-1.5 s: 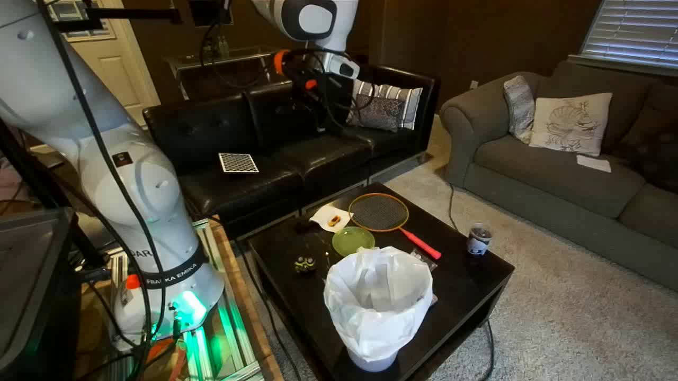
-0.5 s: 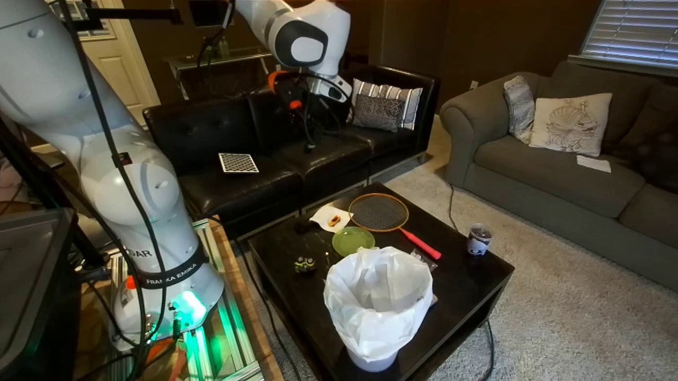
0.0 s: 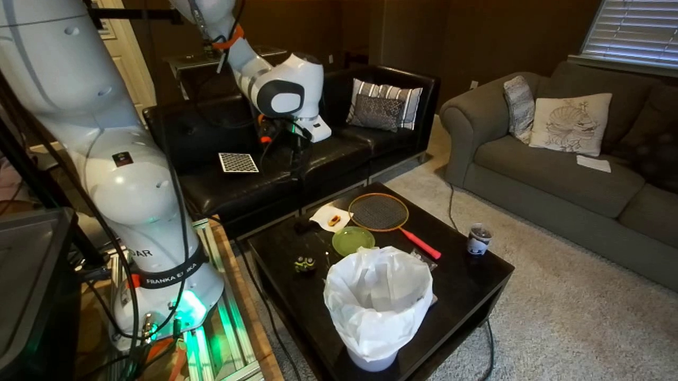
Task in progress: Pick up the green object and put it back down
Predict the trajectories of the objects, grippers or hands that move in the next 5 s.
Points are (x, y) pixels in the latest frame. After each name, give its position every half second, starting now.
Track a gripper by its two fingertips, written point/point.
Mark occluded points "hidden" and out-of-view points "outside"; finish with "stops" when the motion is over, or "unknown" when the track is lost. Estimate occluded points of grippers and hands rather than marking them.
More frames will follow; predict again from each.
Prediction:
gripper: (296, 183)/(296, 166) (294, 192)/(298, 175) (292, 205)/(300, 187) (297, 224)/(310, 207) (293, 238)/(309, 224) (296, 242)/(314, 230) (301, 249)/(322, 243) (294, 258)/(316, 254) (295, 261)/(317, 259) (293, 263)/(315, 263) (295, 265)/(317, 267)

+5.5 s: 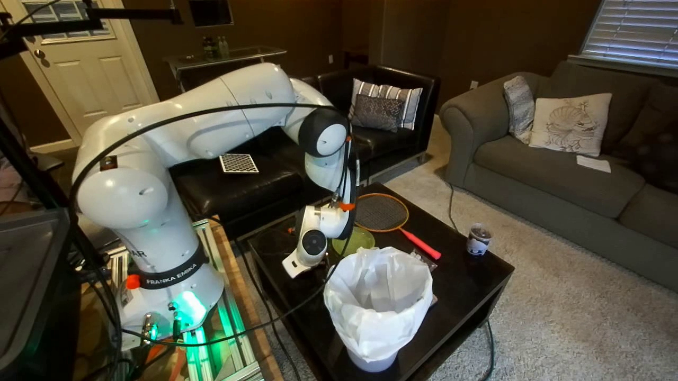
gripper: (294, 265)/(316, 268) (292, 265)/(313, 269) (293, 266)/(310, 269) (301, 268)/(306, 269) (303, 262)/(313, 263) (300, 252)/(320, 252) (300, 251)/(321, 250) (302, 253)/(324, 254) (302, 253)/(322, 255) (307, 253)/(318, 254) (312, 254)/(312, 254)

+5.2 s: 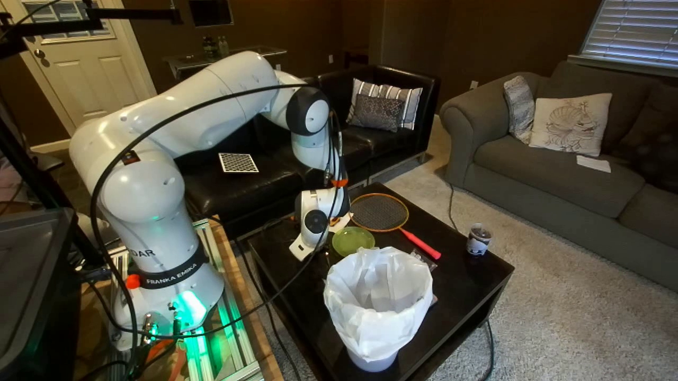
gripper: (311, 254)/(313, 254) (307, 254)/(319, 254) (302, 250)/(323, 250) (301, 252)/(321, 254) (296, 250)/(316, 253) (295, 251)/(315, 255) (301, 251)/(313, 253) (307, 253)/(308, 253) (305, 253)/(310, 253) (300, 253)/(315, 254) (297, 250)/(317, 250)

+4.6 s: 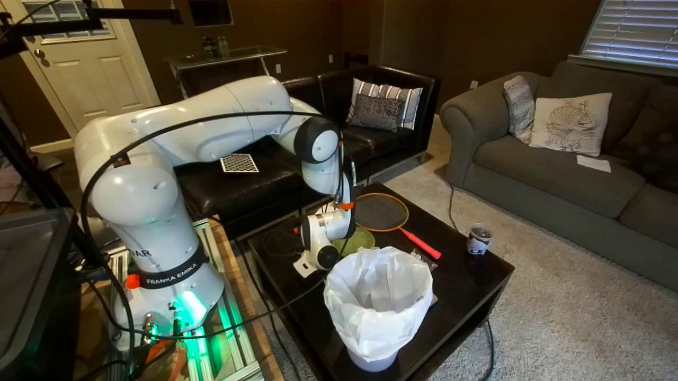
gripper: (299, 253)/(316, 254) (298, 250)/(318, 250) (301, 250)/(321, 249) (300, 248)/(319, 245) (300, 247)/(315, 243) (301, 247)/(316, 243) (302, 249)/(317, 245) (304, 260)/(320, 254) (309, 266)/(325, 259) (308, 266)/(327, 259) (314, 269)/(332, 259)

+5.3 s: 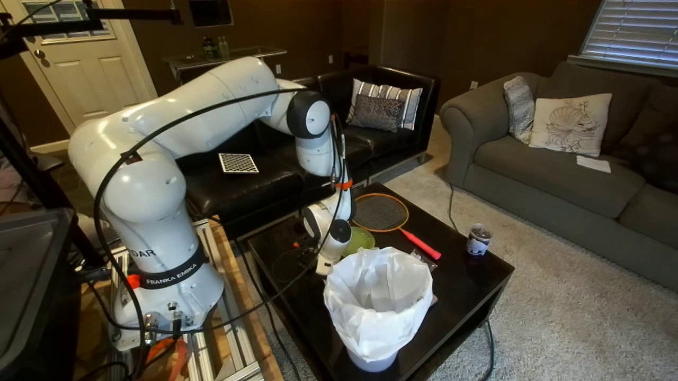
small green and black toy: (304, 265) hidden hidden hidden hidden hidden hidden (306, 266) (313, 266) (320, 270) (325, 270)
gripper: (312, 273)/(329, 261) (304, 272)/(321, 259) (302, 267)/(319, 255) (304, 269)/(322, 258) (306, 266)/(316, 260) (310, 264)/(317, 259) (314, 263)/(321, 259) (310, 264)/(315, 258) (319, 262)/(324, 255) (328, 268)/(334, 261) (331, 267)/(337, 261)

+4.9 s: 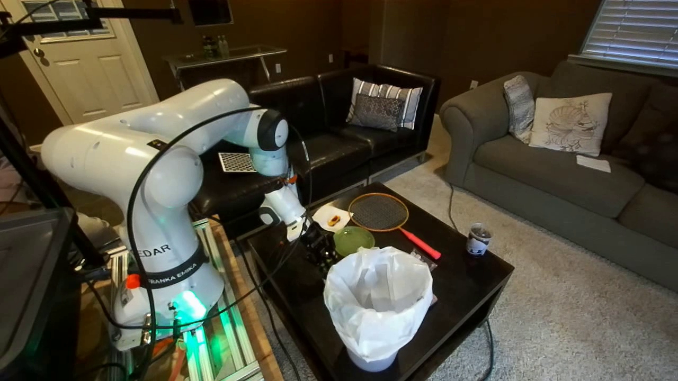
small green and black toy: (325, 270) (323, 272) (319, 277) (315, 278) (310, 278) (311, 278) (315, 277) (318, 269) (322, 262) (326, 255) (327, 253)
gripper: (331, 267)/(337, 261) (329, 272)/(336, 266) (324, 279)/(332, 274) (317, 284)/(326, 280) (312, 282)/(321, 279) (313, 281)/(322, 279) (317, 277)/(326, 273) (322, 271)/(330, 266) (322, 264)/(327, 258) (330, 255)/(334, 248) (329, 252)/(333, 242)

